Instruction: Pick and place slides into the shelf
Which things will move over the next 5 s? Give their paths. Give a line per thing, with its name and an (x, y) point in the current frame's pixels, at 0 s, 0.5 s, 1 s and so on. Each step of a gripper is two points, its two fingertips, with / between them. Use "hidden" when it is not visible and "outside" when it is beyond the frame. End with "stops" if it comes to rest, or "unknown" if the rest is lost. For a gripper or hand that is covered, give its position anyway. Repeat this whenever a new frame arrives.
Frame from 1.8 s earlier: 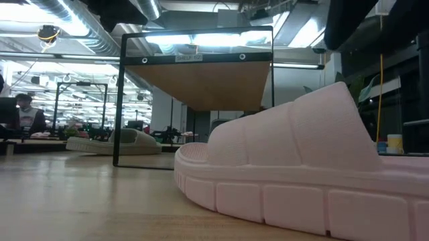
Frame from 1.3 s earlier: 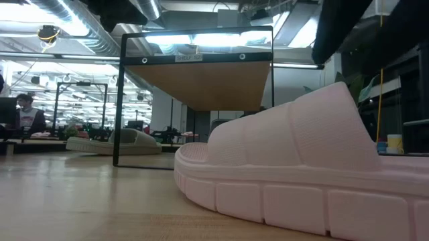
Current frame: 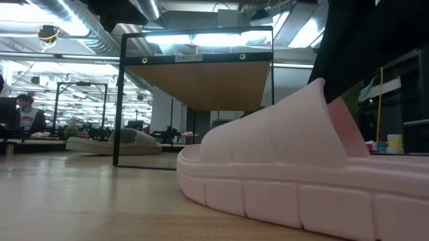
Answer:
pink slide sandal: (312, 170) (300, 96) (239, 36) (182, 5) (201, 1) (209, 3) (225, 14) (232, 24) (227, 27) (224, 35) (216, 44)
robot's right gripper: (312, 108)/(310, 106) (302, 72)/(300, 71) outside outside outside outside (223, 4)/(223, 3) (216, 9)/(215, 9) (214, 6)/(214, 6) (213, 25)/(213, 25) (202, 31)/(202, 31)

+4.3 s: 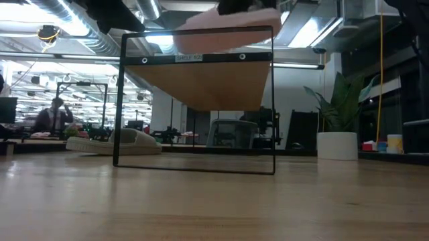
pink slide sandal: (227, 32) (219, 41) (212, 49) (209, 48) (219, 35) (224, 36) (228, 42) (231, 52) (230, 61) stops
robot's right gripper: (216, 16)/(215, 16) (206, 34)/(205, 34) (198, 31)/(198, 31) (196, 39)/(196, 38) (210, 20)/(209, 19) (211, 35)/(211, 35) (220, 26)/(220, 26) (221, 37)/(221, 37) (215, 45)/(215, 45) (216, 42)/(216, 42) (211, 49)/(211, 49)

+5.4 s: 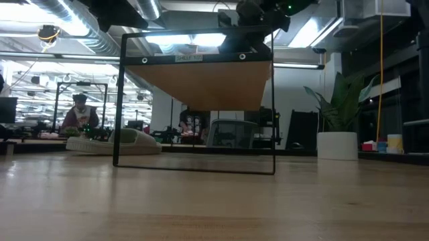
pink slide sandal: (227, 65) (227, 65) (226, 66) (225, 66) (221, 66) (220, 67) (220, 68) (220, 71) (223, 76) stops
robot's right gripper: (214, 53)/(214, 53) (214, 54)/(214, 54) (214, 54)/(214, 54) (213, 52)/(212, 52) (208, 55)/(208, 55) (208, 58)/(208, 58) (210, 60)/(210, 60) (211, 61)/(209, 60) (213, 67)/(211, 66) stops

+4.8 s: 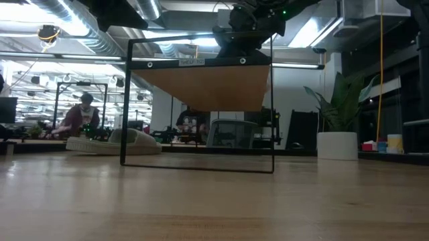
robot's left gripper: (147, 27)/(147, 27) (147, 27)/(147, 27) (147, 27)/(147, 27) (147, 27)/(147, 27) (147, 27)/(147, 27) (147, 27)/(147, 27) (147, 27)/(147, 27) (147, 27)/(147, 27) (147, 27)/(147, 27) (147, 26)/(147, 26) (148, 1)/(148, 1)
robot's right gripper: (213, 67)/(211, 65) (214, 68)/(211, 66) (216, 69)/(209, 63) (209, 43)/(206, 41) (210, 31)/(210, 31) (224, 51)/(224, 51) (235, 75)/(235, 75) (240, 81)/(240, 81) (235, 80)/(235, 80) (214, 36)/(214, 36) outside

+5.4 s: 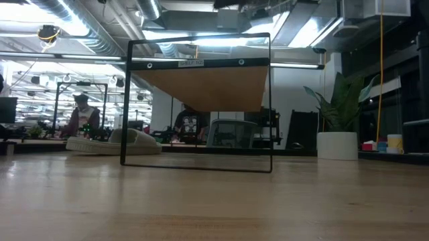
robot's left gripper: outside outside (139, 10)/(139, 10) (140, 39)/(140, 39) (130, 44)/(130, 44) (92, 23)/(92, 23) outside outside outside outside outside
robot's right gripper: (212, 8)/(212, 8) outside outside (255, 7)/(255, 7) (259, 11)/(259, 11) (259, 12)/(259, 12) (263, 9)/(263, 9) outside outside outside outside

